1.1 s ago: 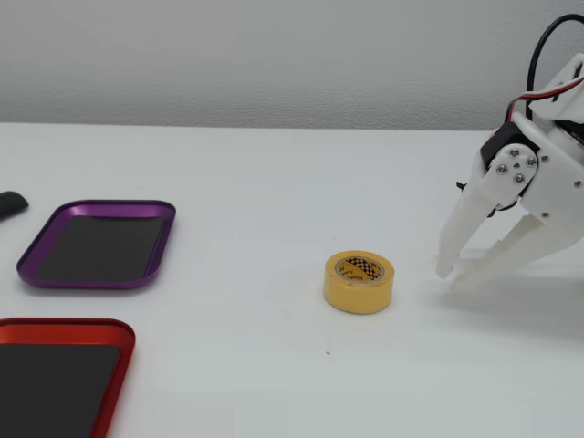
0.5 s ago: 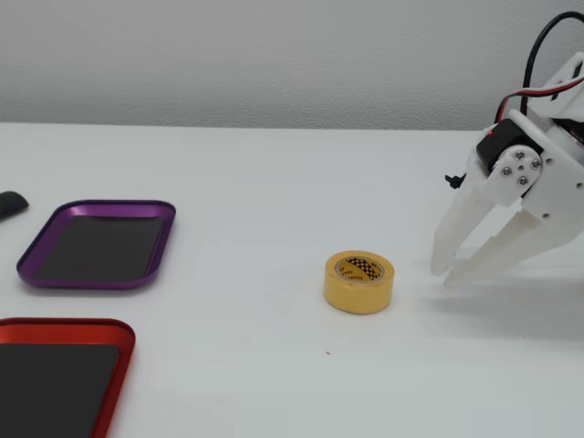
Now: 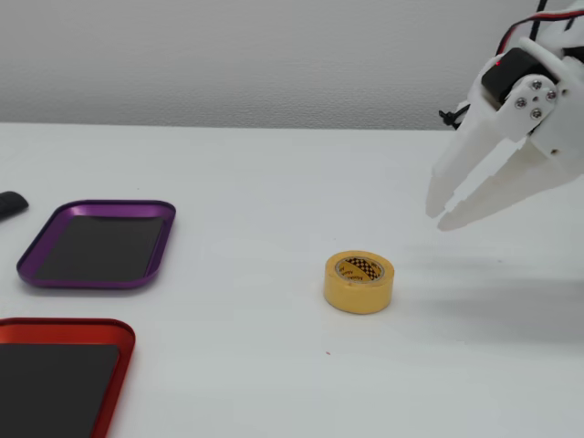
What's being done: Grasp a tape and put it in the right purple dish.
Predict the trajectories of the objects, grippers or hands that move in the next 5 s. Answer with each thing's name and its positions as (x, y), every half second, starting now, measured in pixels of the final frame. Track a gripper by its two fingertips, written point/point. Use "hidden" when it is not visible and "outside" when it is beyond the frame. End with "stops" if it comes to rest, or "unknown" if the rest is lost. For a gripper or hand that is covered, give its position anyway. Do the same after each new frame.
yellow tape roll: (359, 282) (359, 282) (359, 282) (359, 282) (358, 284) (308, 209) (257, 134) (184, 161) (131, 175) (111, 193) (98, 224)
white robot gripper: (432, 214)/(441, 227) (394, 243)/(427, 251) (328, 251)/(403, 263) (359, 279)/(435, 284) (359, 292)/(422, 297) (317, 219)/(355, 232) (275, 146)/(287, 166) (202, 170)/(213, 185) (152, 174)/(166, 190) (140, 172)/(155, 187) (167, 160)/(206, 185)

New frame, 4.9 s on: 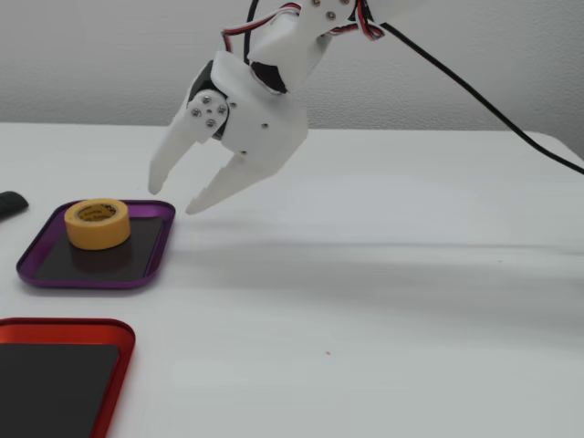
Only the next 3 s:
white robot gripper: (154, 191)/(189, 212) (217, 38)/(276, 79) (371, 107)/(424, 161) (396, 229)/(448, 270) (453, 276)/(464, 290) stops

